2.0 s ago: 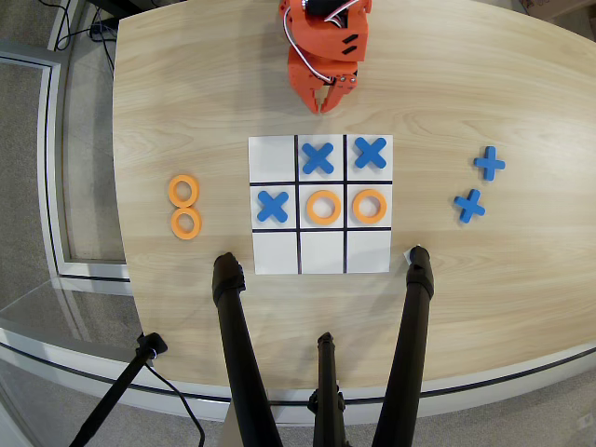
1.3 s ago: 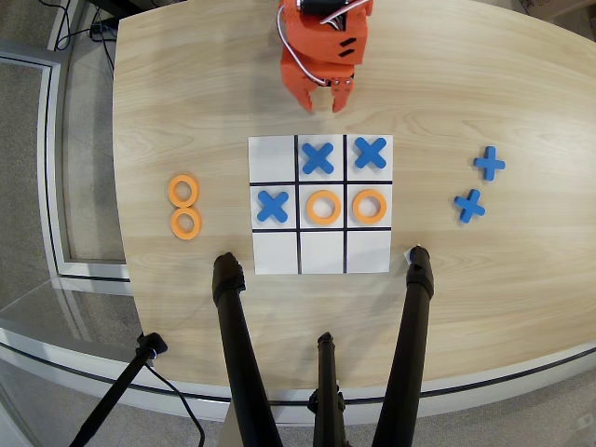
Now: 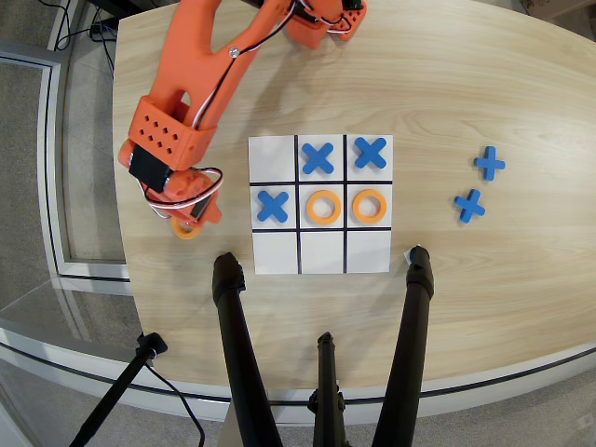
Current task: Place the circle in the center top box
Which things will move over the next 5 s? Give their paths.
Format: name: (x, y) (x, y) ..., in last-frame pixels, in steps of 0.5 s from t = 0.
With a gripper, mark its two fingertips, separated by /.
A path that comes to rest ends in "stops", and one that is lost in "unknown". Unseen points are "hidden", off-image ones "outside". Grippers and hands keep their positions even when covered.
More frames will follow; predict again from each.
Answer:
gripper: (190, 203)/(217, 219) (183, 196)/(212, 212) (181, 193)/(210, 209) (187, 190)/(214, 205) (187, 190)/(215, 206) (190, 187)/(218, 200) (194, 158)/(224, 169) (200, 134)/(220, 140) (205, 128)/(209, 129) (244, 168)/(248, 170) (343, 241)/(347, 243)

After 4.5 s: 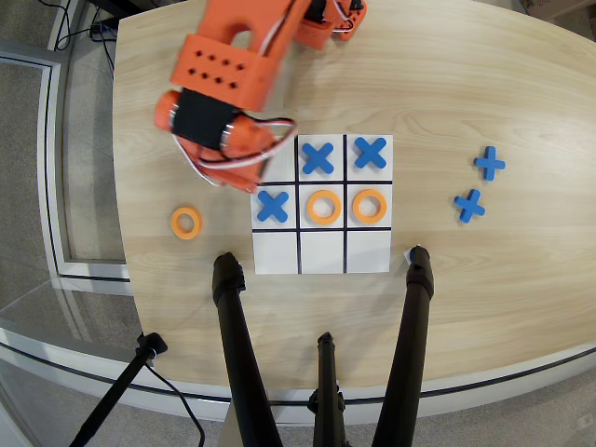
gripper: (244, 168)/(248, 170) (343, 241)/(347, 243) (339, 253)/(342, 255) (336, 258)/(340, 260) (333, 263)/(336, 264) (333, 263)/(337, 265) (330, 258)/(335, 260) (330, 260)/(338, 263) (317, 251)/(335, 256) (316, 126)/(338, 127) (318, 113)/(336, 113)

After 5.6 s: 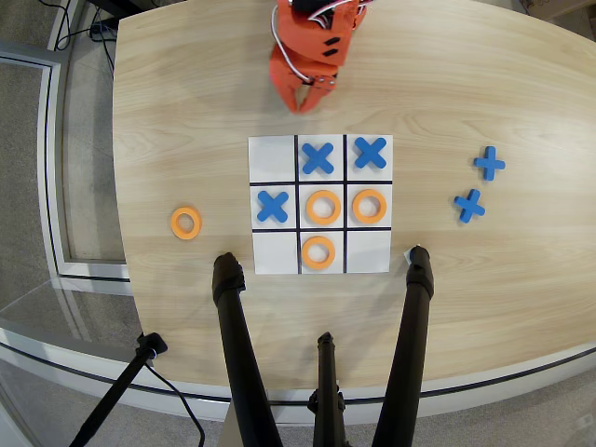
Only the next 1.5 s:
gripper: (297, 108)/(297, 108) (229, 31)/(229, 31) (229, 21)/(229, 21) (229, 21)/(229, 21)

